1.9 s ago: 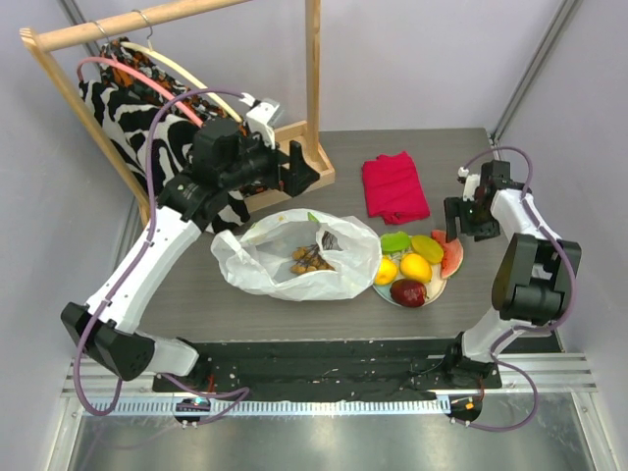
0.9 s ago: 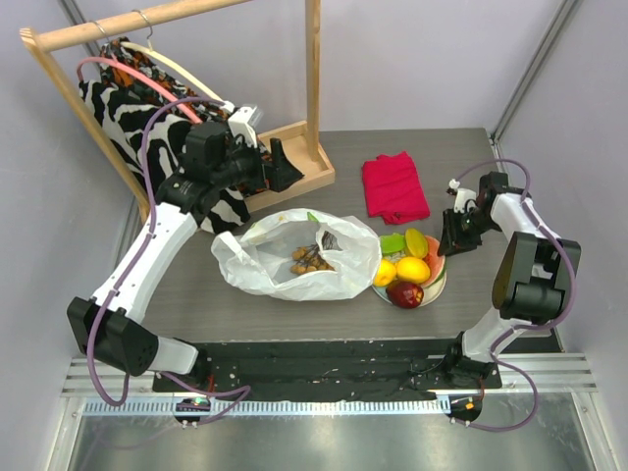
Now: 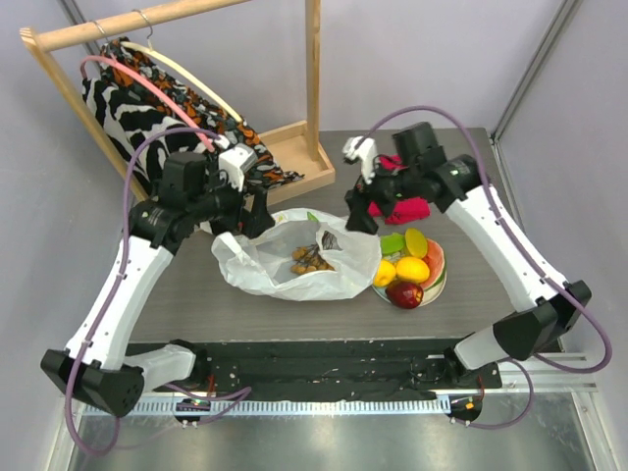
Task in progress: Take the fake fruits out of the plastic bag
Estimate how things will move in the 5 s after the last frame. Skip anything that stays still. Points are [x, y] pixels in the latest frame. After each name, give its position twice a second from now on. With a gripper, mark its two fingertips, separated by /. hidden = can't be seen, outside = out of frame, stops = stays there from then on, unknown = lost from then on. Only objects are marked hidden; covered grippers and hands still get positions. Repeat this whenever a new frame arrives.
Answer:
white plastic bag with lemon print: [296, 255] [293, 259] [292, 252] [294, 245] [298, 251] [291, 253] [270, 232] [296, 222] [295, 234] [310, 237] [311, 238]
bunch of brown longans: [311, 259] [308, 259] [304, 253] hidden [302, 235] [282, 245] [262, 206] [260, 184] [254, 242] [282, 285] [293, 300]
robot's left gripper: [245, 202]/[274, 221] [225, 247]/[239, 253] [236, 253]/[237, 253] [236, 254]/[245, 257] [238, 253]/[253, 260] [236, 248]/[246, 251] [224, 224]/[241, 227] [227, 225]/[243, 226] [213, 215]/[231, 215] [211, 214]/[229, 215] [217, 224]/[235, 226]
robot's right gripper: [349, 225]/[362, 198] [302, 258]/[304, 247] [300, 258]/[307, 239] [302, 247]/[303, 246] [294, 233]/[296, 229] [273, 234]/[274, 230] [271, 182]/[272, 179] [238, 161]/[238, 158] [252, 222]/[251, 221] [268, 268]/[268, 269] [263, 276]/[263, 277]

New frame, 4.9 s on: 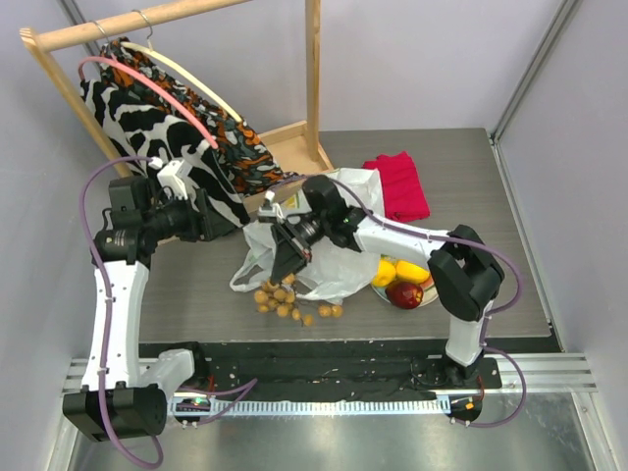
white plastic bag with lemon print: [314, 237] [299, 243] [300, 257] [303, 253] [310, 239] [310, 230] [309, 229] [313, 235] [303, 245] [293, 255] [291, 259]
bunch of brown longans: [292, 300] [295, 296] [293, 288] [294, 281] [294, 280] [287, 276] [267, 266] [343, 206] [407, 193] [434, 224] [419, 265]
robot's left gripper: [215, 222]/[233, 224] [250, 235]/[268, 233] [259, 252]/[272, 243] [264, 290]/[274, 271] [274, 248]/[278, 229] [282, 211]/[282, 211] [279, 206]/[280, 205] [276, 221]/[276, 221] [251, 248]/[252, 248] [230, 266]/[230, 266] [231, 266]/[232, 265]
robot's right gripper: [272, 285]/[272, 286] [273, 277]/[271, 278] [277, 269]/[276, 270] [279, 264]/[279, 265] [280, 264]/[279, 265] [273, 263]/[272, 264] [250, 253]/[248, 253] [324, 189]/[323, 190] [413, 171]/[414, 172] [425, 205]/[429, 202] [405, 251]/[407, 248]

